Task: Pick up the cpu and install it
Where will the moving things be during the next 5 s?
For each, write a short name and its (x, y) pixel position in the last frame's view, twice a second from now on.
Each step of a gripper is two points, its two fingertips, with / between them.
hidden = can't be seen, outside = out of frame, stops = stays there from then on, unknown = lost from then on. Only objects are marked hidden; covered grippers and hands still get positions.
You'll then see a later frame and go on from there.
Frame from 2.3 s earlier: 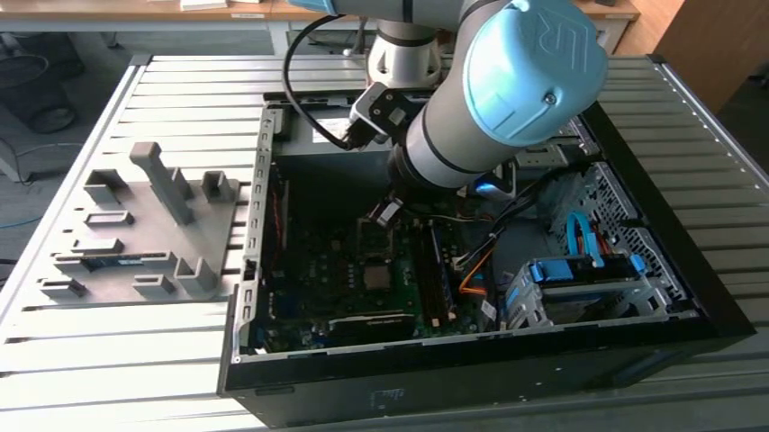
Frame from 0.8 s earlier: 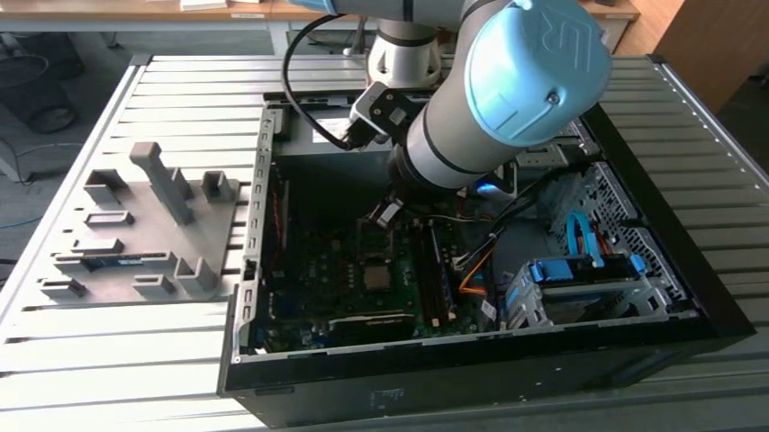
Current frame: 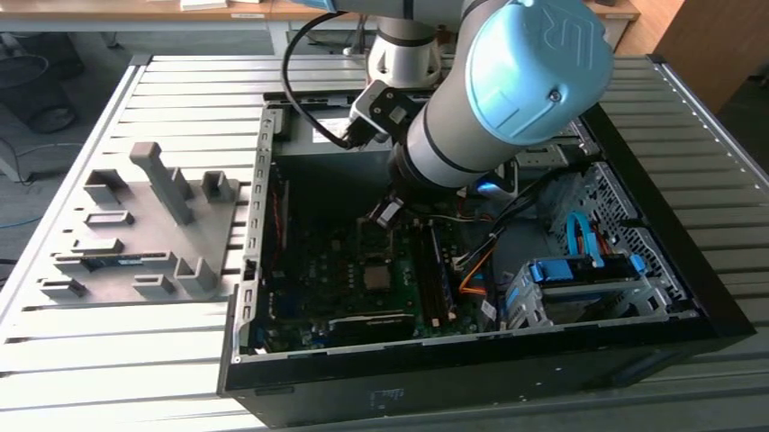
gripper: (390, 203)/(390, 203) (390, 203)/(390, 203) (394, 204)/(394, 204) (401, 207)/(401, 207) (402, 210)/(402, 210) (405, 221)/(405, 221) (408, 231)/(408, 231) (408, 233)/(408, 233) (409, 233)/(409, 233) (417, 234)/(417, 234) (418, 234)/(418, 234)

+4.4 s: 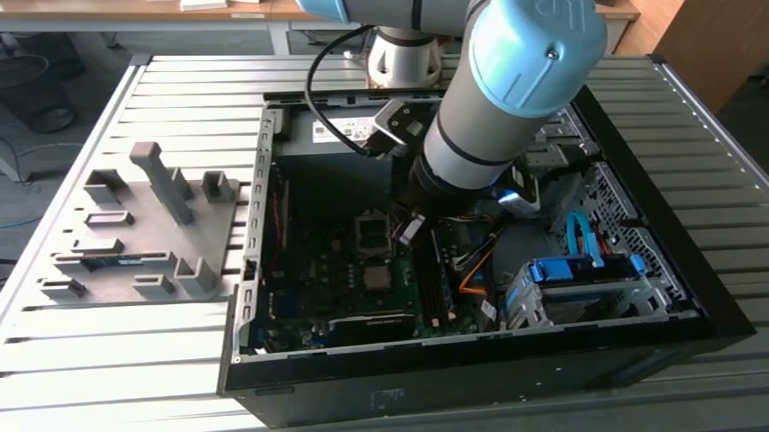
gripper: (415, 234)/(415, 234) (418, 234)/(418, 234) (415, 234)/(415, 234) (411, 233)/(411, 233) (409, 227)/(409, 227) (408, 215)/(408, 215) (405, 213)/(405, 213) (404, 214)/(404, 214) stops

